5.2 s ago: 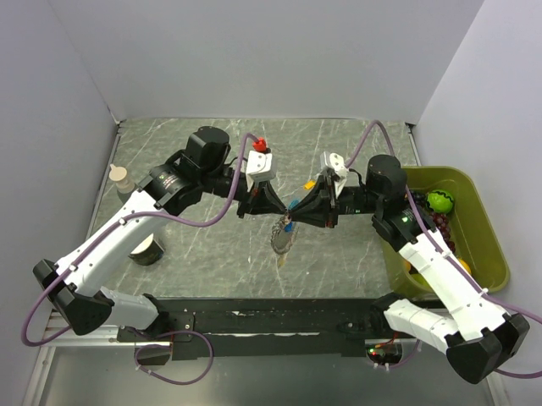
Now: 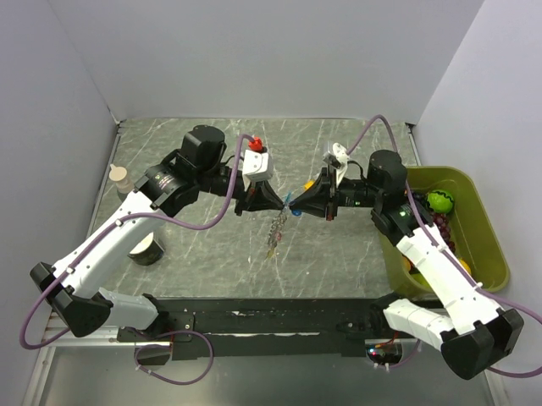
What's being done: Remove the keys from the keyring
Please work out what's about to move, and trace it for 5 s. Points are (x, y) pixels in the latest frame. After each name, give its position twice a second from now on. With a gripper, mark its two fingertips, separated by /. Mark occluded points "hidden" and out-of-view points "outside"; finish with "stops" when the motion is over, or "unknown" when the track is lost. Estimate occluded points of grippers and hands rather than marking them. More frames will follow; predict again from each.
metal keyring plate with blue handle and tagged keys: (278, 225) (282, 230) (280, 230) (279, 230) (279, 230) (280, 230) (276, 233) (276, 237) stops
robot's left gripper: (283, 207)/(283, 207) (282, 212)/(282, 212) (281, 211)/(281, 211) (281, 211)/(281, 211) (281, 210)/(281, 210) (280, 213)/(280, 213) (277, 216)/(277, 216) (270, 220)/(270, 220) (273, 213)/(273, 213) (278, 210)/(278, 210) (281, 220)/(281, 220)
robot's right gripper: (290, 204)/(290, 204) (285, 212)/(285, 212) (283, 214)/(283, 214) (287, 208)/(287, 208) (288, 205)/(288, 205) (287, 212)/(287, 212) (287, 216)/(287, 216) (284, 221)/(284, 221) (284, 221)/(284, 221) (289, 222)/(289, 222) (291, 222)/(291, 222)

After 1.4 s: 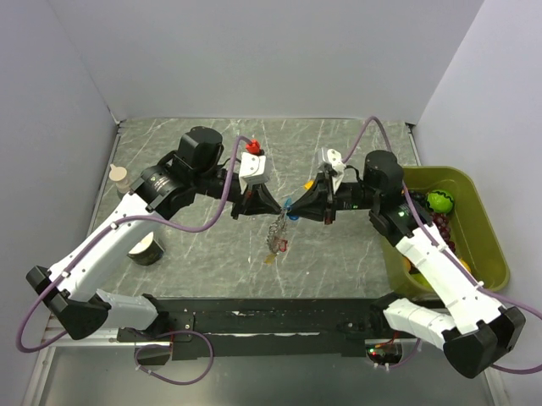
robot's left gripper: (281, 211)/(281, 211) (281, 210)/(281, 210) (281, 212)/(281, 212) (278, 216)/(278, 216) (272, 218)/(272, 218) (272, 217)/(272, 217) (277, 208)/(277, 208) (281, 218)/(281, 218) (284, 226)/(284, 226) (288, 226)/(288, 226) (290, 232)/(290, 232)
robot's right gripper: (287, 210)/(287, 210) (288, 206)/(288, 206) (287, 210)/(287, 210) (287, 215)/(287, 215) (285, 220)/(285, 220) (284, 221)/(284, 221) (288, 222)/(288, 222) stops

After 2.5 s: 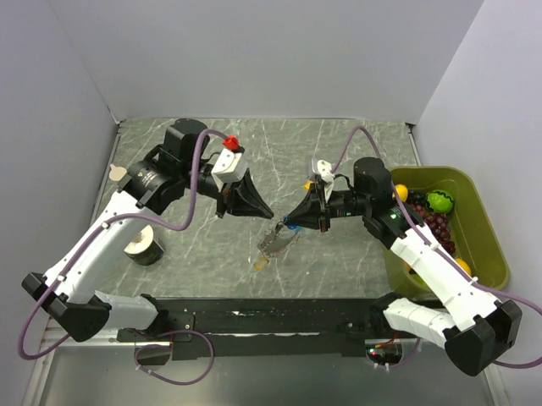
robot's left gripper: (272, 215)/(272, 215) (278, 208)/(278, 208) (281, 219)/(281, 219) (285, 226)/(285, 226) (288, 227)/(288, 227) (290, 232)/(290, 232) (289, 226)/(288, 227) (290, 217)/(287, 226) (292, 226)/(292, 227) (291, 226)/(291, 226) (286, 220)/(286, 220)
robot's right gripper: (284, 221)/(284, 221) (288, 222)/(288, 222) (291, 222)/(291, 222) stops

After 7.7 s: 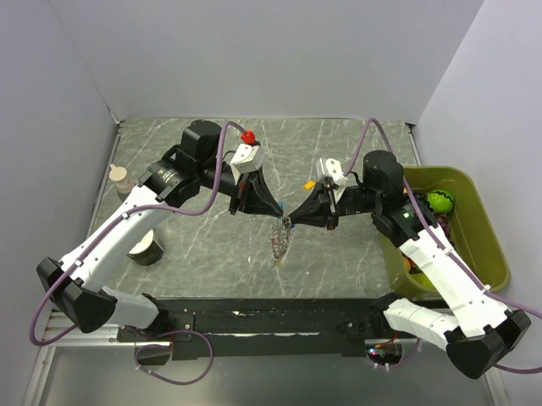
metal keyring plate with blue handle and tagged keys: (280, 233) (280, 229) (281, 221) (282, 210) (282, 205) (282, 203) (281, 203) (280, 204) (286, 208) stops
robot's left gripper: (282, 214)/(282, 214) (281, 213)/(281, 213) (281, 193)/(281, 193) (280, 181)/(280, 181) (281, 179)/(281, 179) (281, 179)/(281, 179) (281, 180)/(281, 180) (282, 180)/(282, 182) (283, 180)/(285, 185) (283, 187)/(285, 195) (284, 191)/(284, 193)
robot's right gripper: (287, 219)/(287, 219) (289, 222)/(288, 214) (294, 210)/(295, 200) (289, 187)/(292, 181) (289, 184)/(292, 179) (287, 183)/(289, 180) (287, 182)/(287, 182) (287, 183)/(287, 183) (288, 186)/(288, 186) stops

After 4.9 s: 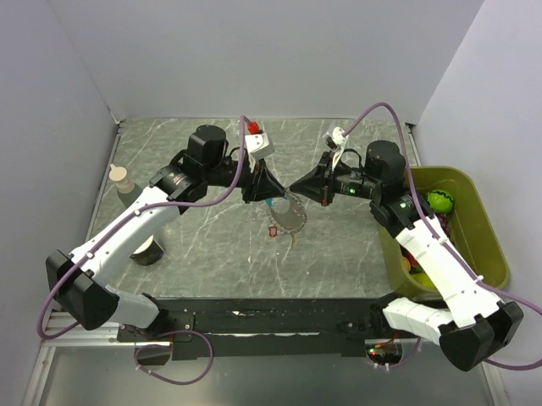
metal keyring plate with blue handle and tagged keys: (286, 212) (289, 209) (288, 208) (292, 208) (290, 207) (290, 222) (288, 225) (293, 226) (296, 225) (293, 223) (290, 222)
robot's left gripper: (284, 191)/(284, 194) (285, 193)/(285, 193) (284, 192)/(284, 192) (277, 186)/(277, 186) (278, 182)/(279, 187) (282, 189)/(283, 193) (288, 197)/(287, 201) (291, 200)/(291, 206) stops
robot's right gripper: (291, 186)/(291, 186) (291, 186)/(291, 186) (293, 185)/(293, 185) (296, 186)/(296, 186) (295, 192)/(295, 192) (294, 199)/(294, 199) stops

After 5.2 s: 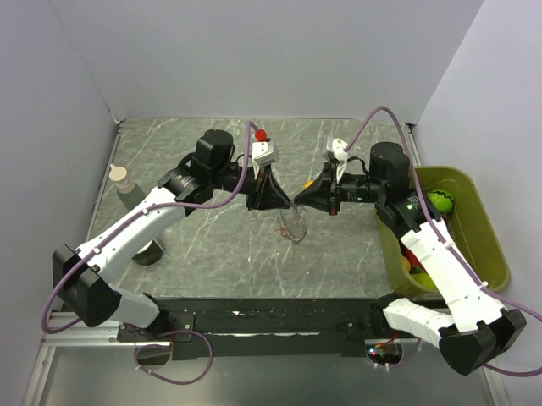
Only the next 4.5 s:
metal keyring plate with blue handle and tagged keys: (293, 222) (293, 224) (292, 224) (289, 224) (289, 223) (291, 225) (295, 228) (296, 228) (295, 231) (294, 234)
robot's left gripper: (290, 203)/(290, 205) (290, 203)/(290, 205) (290, 206)/(290, 206) (287, 200)/(287, 200) (283, 199)/(283, 199) (285, 196)/(285, 202) (292, 205)/(292, 211) (293, 206)/(293, 212) (293, 208)/(293, 213) (294, 208)/(293, 217)

